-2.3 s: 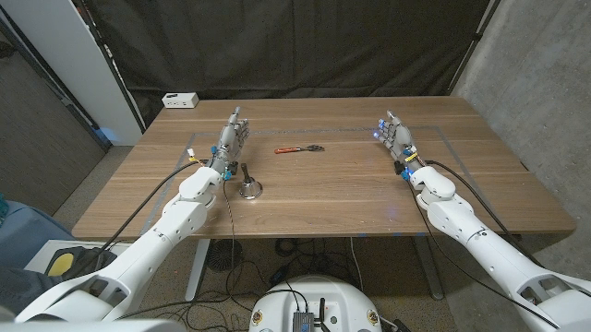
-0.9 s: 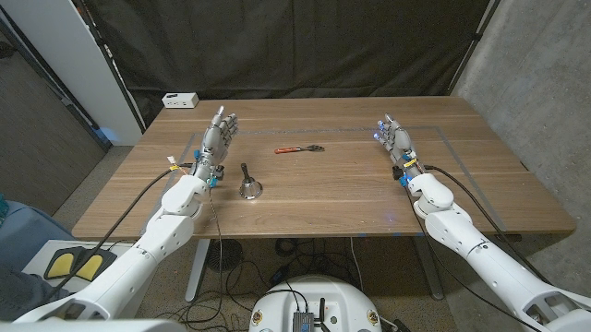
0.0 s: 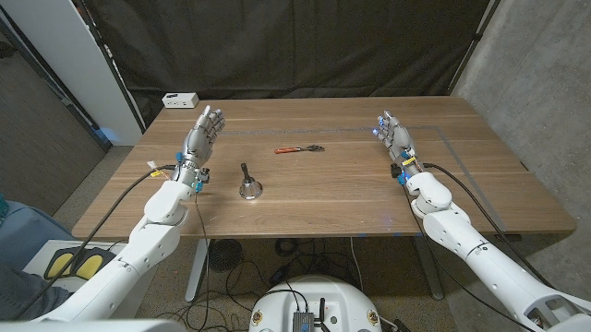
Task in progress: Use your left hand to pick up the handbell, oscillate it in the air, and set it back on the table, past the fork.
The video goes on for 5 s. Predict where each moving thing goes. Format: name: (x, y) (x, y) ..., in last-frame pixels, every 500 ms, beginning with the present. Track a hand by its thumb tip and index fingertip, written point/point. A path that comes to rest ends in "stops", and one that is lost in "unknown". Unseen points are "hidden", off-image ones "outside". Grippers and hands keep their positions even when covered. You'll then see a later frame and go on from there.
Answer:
left robot hand: (209, 106)/(220, 111) (209, 109)/(217, 109) (209, 112)/(214, 107) (211, 115)/(211, 104) (221, 121)/(215, 104) (234, 126)/(220, 104) (242, 130)/(228, 108) (248, 136)/(238, 114) (250, 145)/(249, 121) (249, 155)/(257, 132) (247, 163)/(260, 143)

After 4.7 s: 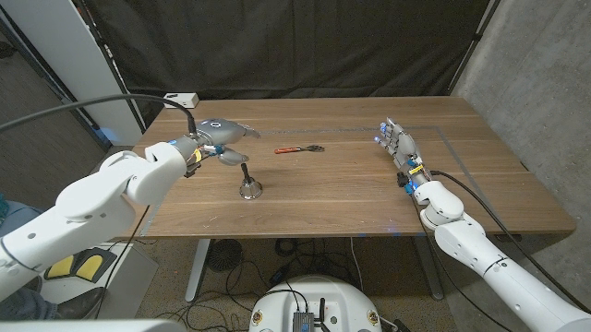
silver handbell with black handle: (249, 184) (249, 184) (249, 184) (249, 184) (249, 184) (249, 184) (249, 184) (249, 184) (249, 184) (250, 181) (246, 170)
left robot hand: (248, 159)/(260, 136) (247, 166)/(260, 148) (245, 169)/(259, 154) (244, 172)/(257, 160) (244, 174)/(256, 162) (245, 176)/(256, 168) (246, 176)/(255, 172) (246, 175)/(254, 173) (246, 174)/(253, 172) (247, 169)/(254, 168) (243, 158)/(251, 158)

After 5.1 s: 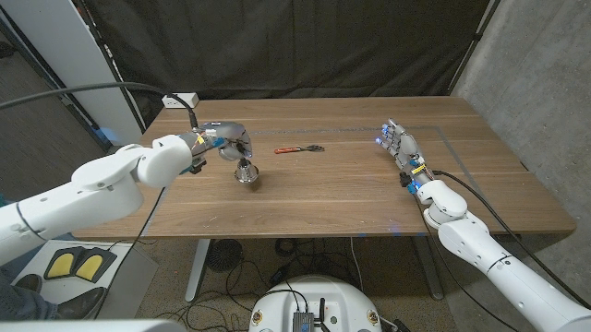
silver handbell with black handle: (245, 168) (238, 159) (248, 151) (270, 131) (287, 103) (291, 100) (283, 123) (274, 150) hidden hidden hidden
left robot hand: (242, 156)/(250, 156) (235, 147)/(244, 146) (242, 140)/(250, 138) (256, 122)/(264, 119) (267, 99)/(272, 94) (269, 96)/(273, 90) (265, 114)/(271, 110) (257, 135)/(266, 133) (235, 131)/(243, 129) (213, 126)/(221, 124) (202, 123)/(209, 122)

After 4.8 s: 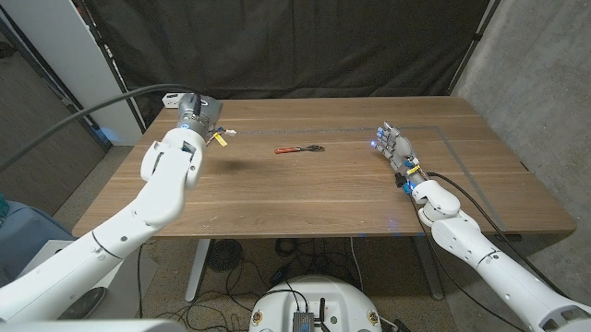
silver handbell with black handle: hidden hidden hidden (207, 138) (254, 148) (288, 127) (286, 86) (284, 91) (284, 124) (256, 143) (219, 148)
left robot hand: (200, 123)/(207, 122) (204, 124)/(211, 123) (208, 126)/(215, 125) (211, 127)/(220, 126) (249, 136)/(257, 134) (272, 118)/(280, 114) (264, 84)/(267, 77) (263, 89)/(267, 82) (267, 113)/(273, 108) (248, 132)/(257, 129) (219, 137)/(227, 136)

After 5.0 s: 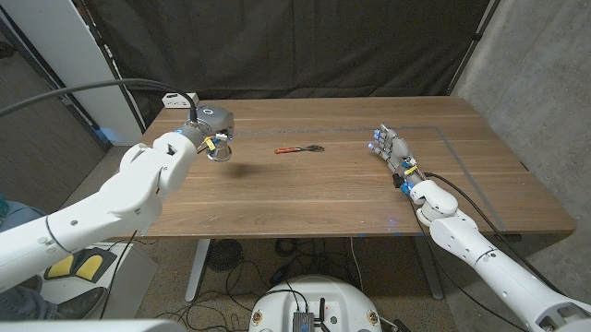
silver handbell with black handle: (219, 148) hidden hidden hidden hidden (270, 148) (302, 134) (296, 96) (276, 88) (264, 98) (260, 111)
left robot hand: (219, 137)/(227, 136) (191, 132)/(199, 132) (181, 122)/(187, 122) (170, 113)/(175, 113) (212, 125)/(219, 124) (254, 138)/(262, 135) (287, 125)/(293, 123) (274, 91)/(277, 86) (253, 84)/(257, 77) (244, 91)/(249, 85) (245, 101)/(251, 97)

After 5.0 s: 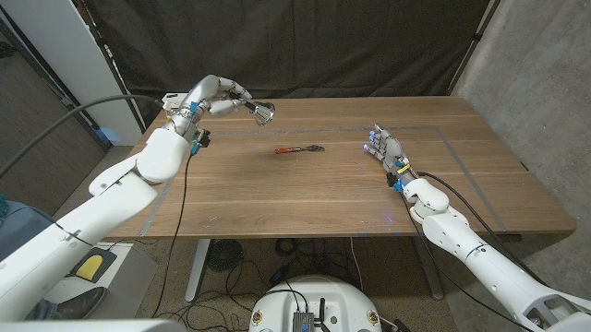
silver handbell with black handle: (260, 111) (261, 120) (262, 129) (262, 139) (261, 145) (263, 151) (264, 156) (266, 160) (269, 163) (273, 165) (277, 168)
left robot hand: (245, 101)/(251, 97) (247, 108)/(254, 105) (250, 116)/(256, 113) (251, 124)/(259, 121) (253, 130)/(261, 128) (255, 135)/(264, 134) (258, 140)/(267, 138) (261, 145)/(270, 144) (265, 148)/(274, 147) (269, 151)/(277, 150) (272, 155)/(281, 153)
right robot hand: (376, 125)/(371, 133) (376, 126)/(372, 134) (377, 126)/(373, 135) (379, 126)/(374, 134) (381, 125)/(376, 132) (384, 124)/(377, 131) (386, 123)/(380, 129) (387, 121)/(381, 128) stops

